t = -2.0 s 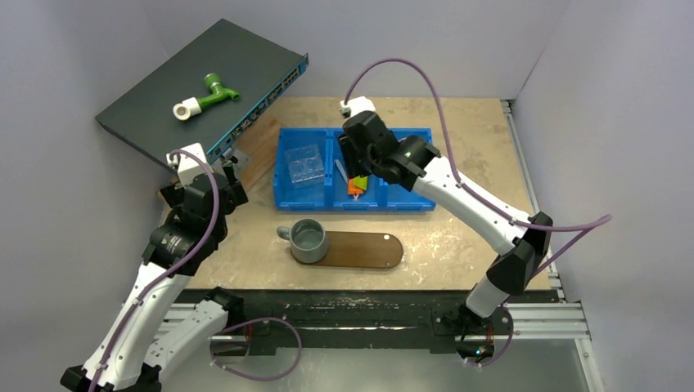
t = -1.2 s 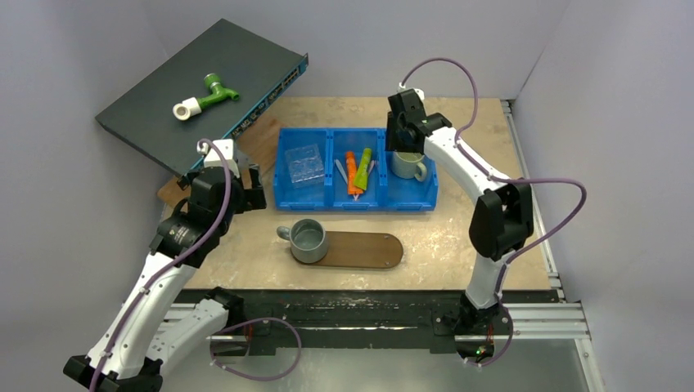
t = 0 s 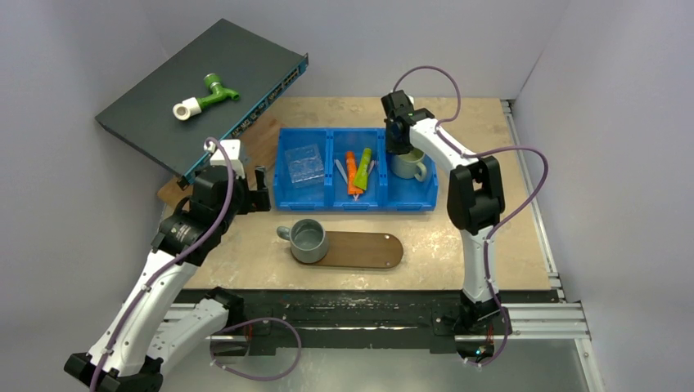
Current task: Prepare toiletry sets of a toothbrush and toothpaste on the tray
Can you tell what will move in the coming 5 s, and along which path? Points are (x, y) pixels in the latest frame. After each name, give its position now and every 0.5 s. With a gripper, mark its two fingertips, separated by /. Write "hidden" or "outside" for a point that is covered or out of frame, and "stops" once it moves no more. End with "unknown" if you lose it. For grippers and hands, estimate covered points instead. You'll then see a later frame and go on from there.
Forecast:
light green mug: (409, 166) (409, 166) (413, 164) (408, 187) (403, 211) (398, 232) (391, 240) (387, 246) stops
robot's right gripper: (393, 153)/(398, 153) (395, 154)/(395, 154) (402, 149)/(402, 149) (396, 163)/(396, 163) (392, 199)/(392, 199) (382, 226)/(382, 226) (373, 237)/(373, 237) (374, 242)/(374, 242) (372, 244)/(372, 244) (368, 247)/(374, 244) (364, 229)/(374, 224)

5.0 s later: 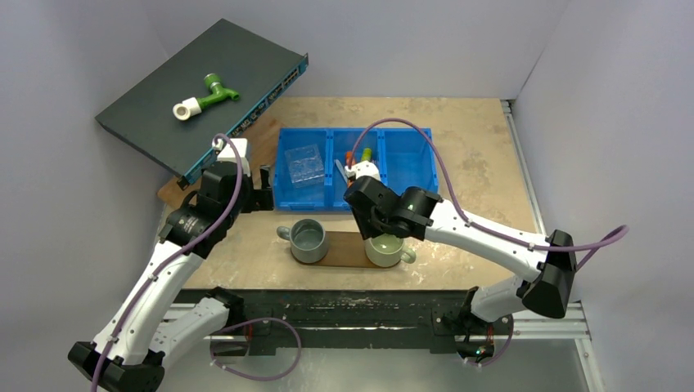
clear plastic holder: (305, 165) (305, 165) (305, 165) (305, 165) (305, 165) (305, 165) (304, 161) (302, 149) (309, 141) (333, 158) (344, 188)
robot's right gripper: (363, 227)/(373, 222) (328, 191)/(340, 186) (309, 163)/(321, 159) (301, 165)/(312, 163) (300, 166)/(310, 163) (304, 166)/(308, 165) (306, 162)/(307, 162) (306, 152)/(306, 152) (312, 145)/(312, 145) (338, 163)/(338, 163) (347, 193)/(347, 193)

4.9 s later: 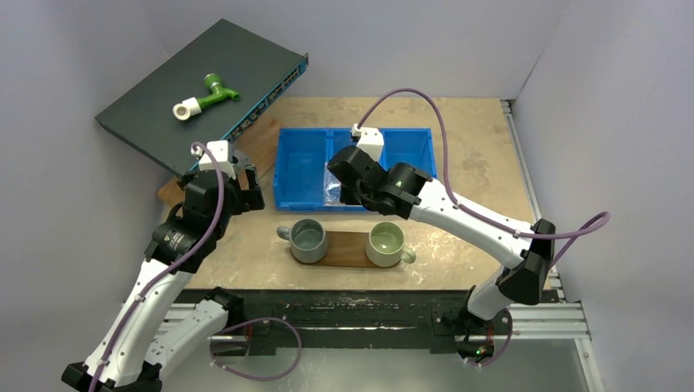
clear plastic holder: (344, 184) (347, 215) (346, 231) (347, 237) stops
robot's right gripper: (347, 189)/(347, 189) (350, 218)/(350, 218) (348, 232)/(349, 233) (350, 239)/(351, 239) (347, 245)/(347, 245) stops

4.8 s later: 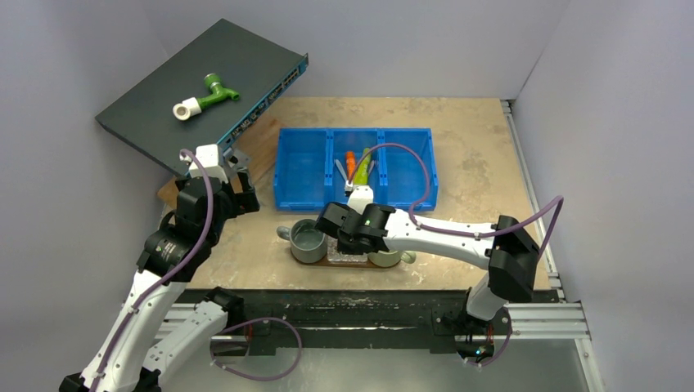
robot's right gripper: (349, 245)/(349, 245) (346, 245)/(351, 245) (341, 234)/(350, 235) (350, 197)/(361, 197) (354, 169)/(368, 169) (350, 157)/(366, 158) (353, 159)/(368, 160) (359, 156)/(373, 157) (361, 164)/(374, 164) (364, 163)/(371, 164) (367, 153)/(373, 153)

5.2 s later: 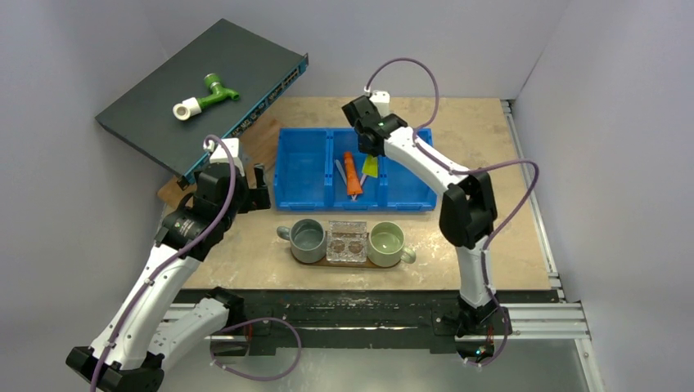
lime green toothpaste tube: (371, 158) (376, 162) (368, 188) (364, 204) (356, 210) (346, 214) (337, 217) (336, 219) (334, 219) (327, 216) (321, 210)
robot's left gripper: (226, 191)/(264, 189) (239, 192)/(276, 192) (276, 184)/(307, 188) (302, 197)/(324, 201) (311, 210)/(327, 212) (313, 220)/(325, 222) (313, 230)/(320, 231) (315, 233)/(319, 234) (315, 235)/(318, 235) (308, 233)/(312, 235) (300, 230)/(304, 235)
robot's right gripper: (372, 146)/(378, 147) (372, 150)/(377, 150) (360, 180)/(364, 177) (354, 199)/(357, 195) (337, 210)/(339, 205) (325, 219)/(325, 212) (321, 218)/(321, 210) (317, 225)/(316, 216) (318, 230)/(315, 211) (333, 218)/(340, 191) (343, 168)/(362, 148)

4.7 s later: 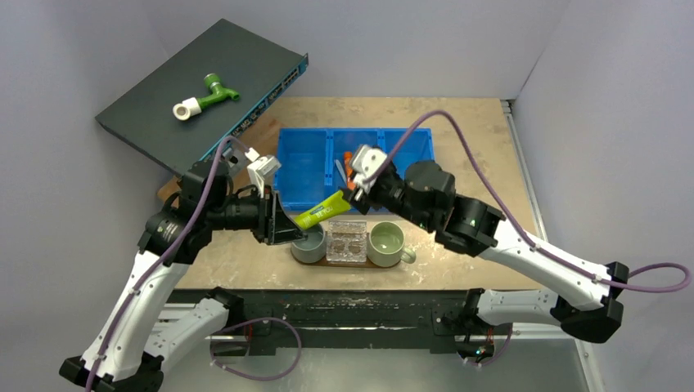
lime green toothpaste tube: (322, 211) (321, 208) (320, 207) (321, 210) (324, 213) (325, 212) (329, 205) (344, 202) (353, 207) (348, 212) (345, 212)
robot's left gripper: (303, 230)/(307, 234) (299, 229)/(303, 234) (303, 227)/(306, 233) (306, 229)/(307, 236) (307, 230)/(308, 238) (308, 222)/(312, 236) (296, 210)/(311, 229) (271, 202)/(298, 218) (264, 208)/(294, 220) stops
robot's right gripper: (339, 186)/(354, 162) (342, 168)/(359, 151) (335, 197)/(340, 183) (337, 204)/(336, 196) (337, 202)/(337, 202) (337, 203)/(337, 203) (340, 190)/(340, 190) (344, 192)/(344, 192) (352, 202)/(352, 202) (345, 208)/(345, 208) (342, 208)/(342, 208)

